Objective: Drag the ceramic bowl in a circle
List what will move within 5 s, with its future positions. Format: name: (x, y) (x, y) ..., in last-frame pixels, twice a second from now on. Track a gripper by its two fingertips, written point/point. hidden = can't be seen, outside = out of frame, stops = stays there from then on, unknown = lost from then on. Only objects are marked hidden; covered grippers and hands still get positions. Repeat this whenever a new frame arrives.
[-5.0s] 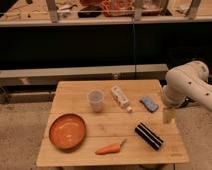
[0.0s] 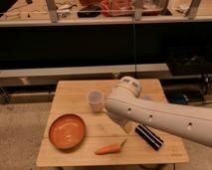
robot's right gripper: (126, 132)/(104, 115) (120, 132)/(96, 117) (114, 131)/(90, 119) (111, 129)/(86, 120) (109, 127)/(84, 120) (107, 125)/(82, 120) (105, 123)/(80, 121) (102, 122)/(77, 121) (101, 120)/(77, 122) (100, 119)/(77, 123) (98, 119)/(76, 124)

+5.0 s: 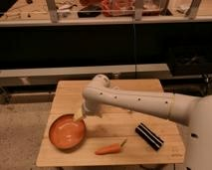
orange ceramic bowl: (67, 132) (68, 132) (68, 131) (69, 131) (70, 130) (70, 130) (71, 129) (71, 129) (72, 129) stops
robot's right gripper: (98, 119)/(76, 124) (97, 119)/(75, 125) (95, 121)/(75, 128) (94, 122)/(74, 130) (93, 125)/(73, 133) (92, 126)/(73, 135) (87, 130)/(78, 134) (82, 131)/(81, 132) (84, 127)/(83, 127) (87, 125)/(86, 125) (87, 123)/(86, 123)

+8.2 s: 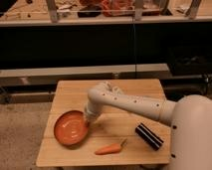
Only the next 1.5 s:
orange ceramic bowl: (71, 128) (74, 129) (80, 132) (76, 144)
robot's right gripper: (87, 126)/(86, 126) (90, 127)/(89, 127) (98, 130)/(96, 130) (93, 140)/(91, 141)

